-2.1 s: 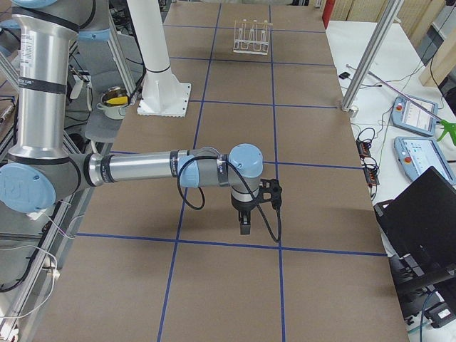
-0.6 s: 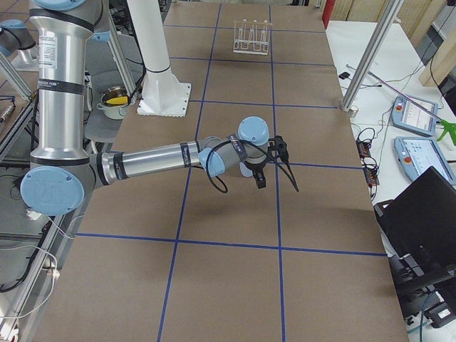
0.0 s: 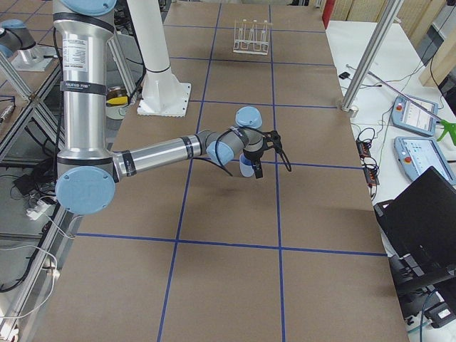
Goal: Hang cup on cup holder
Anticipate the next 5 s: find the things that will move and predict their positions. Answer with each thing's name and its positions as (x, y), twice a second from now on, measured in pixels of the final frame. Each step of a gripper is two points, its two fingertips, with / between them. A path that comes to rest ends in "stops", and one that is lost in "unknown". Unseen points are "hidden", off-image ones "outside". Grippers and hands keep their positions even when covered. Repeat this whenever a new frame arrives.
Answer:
light blue cup: (247, 166) (247, 166) (246, 162) (248, 149) (253, 125) (258, 101) (249, 87) (238, 72) (229, 59) (221, 47) (214, 36)
robot's left gripper: outside outside outside outside outside outside outside (257, 9)/outside (235, 20)/(236, 5) (219, 31)/(221, 16) (213, 32)/(215, 17)
robot's right gripper: (253, 159)/(258, 177) (250, 161)/(254, 175) (248, 165)/(249, 168) (252, 157)/(252, 157) (261, 134)/(262, 135) (260, 111)/(260, 112) (252, 97)/(252, 98) (241, 85)/(241, 86) (234, 66)/(234, 67) (229, 54)/(229, 55) (215, 48)/(216, 49)

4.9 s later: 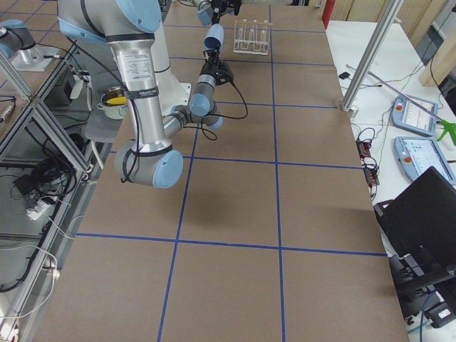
light blue cup: (214, 36) (212, 36) (209, 35) (206, 35) (206, 34) (207, 34) (209, 32) (212, 29) (224, 26) (240, 22) (251, 15)
robot's left gripper: (213, 33)/(215, 17) (213, 33)/(215, 18) (212, 33)/(214, 18) (210, 34)/(212, 19) (209, 35)/(212, 20) (209, 35)/(211, 22) (209, 34)/(210, 23) (211, 29)/(212, 18) (227, 24)/(228, 13) (241, 20)/(241, 11) (254, 10)/(253, 4)
robot's right gripper: (217, 48)/(218, 49) (209, 47)/(210, 48) (209, 46)/(210, 47) (209, 47)/(210, 47) (210, 45)/(210, 46) (210, 45)/(211, 46) (210, 44)/(213, 48) (214, 50)/(222, 66) (238, 74)/(243, 93) (264, 102)/(266, 122) (276, 132)/(277, 152)

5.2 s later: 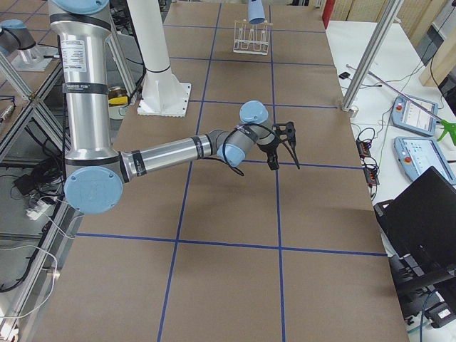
light blue cup: (256, 11) (257, 8) (260, 10) (264, 14) (267, 17) (268, 20) (267, 22) (266, 25) (263, 29) (262, 33) (261, 36)
robot's left gripper: (256, 7)/(254, 2) (257, 1)/(255, 0) outside/(257, 2) (261, 0)/(257, 5) (267, 8)/(264, 13) (269, 16)/(266, 21) (268, 17)/(265, 22) (267, 19)/(264, 25) (264, 23)/(261, 28) (263, 28)/(260, 34) (263, 30)/(260, 36)
robot's right gripper: (275, 148)/(277, 167) (264, 181)/(269, 200) (253, 202)/(261, 223) (246, 206)/(255, 228) stops

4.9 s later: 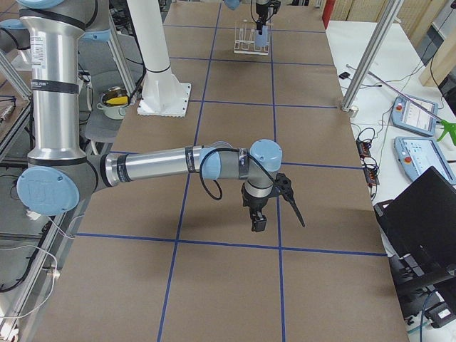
robot's left gripper: (263, 30)/(260, 36) (266, 27)/(261, 35) (275, 9)/(269, 17) outside outside outside outside stops

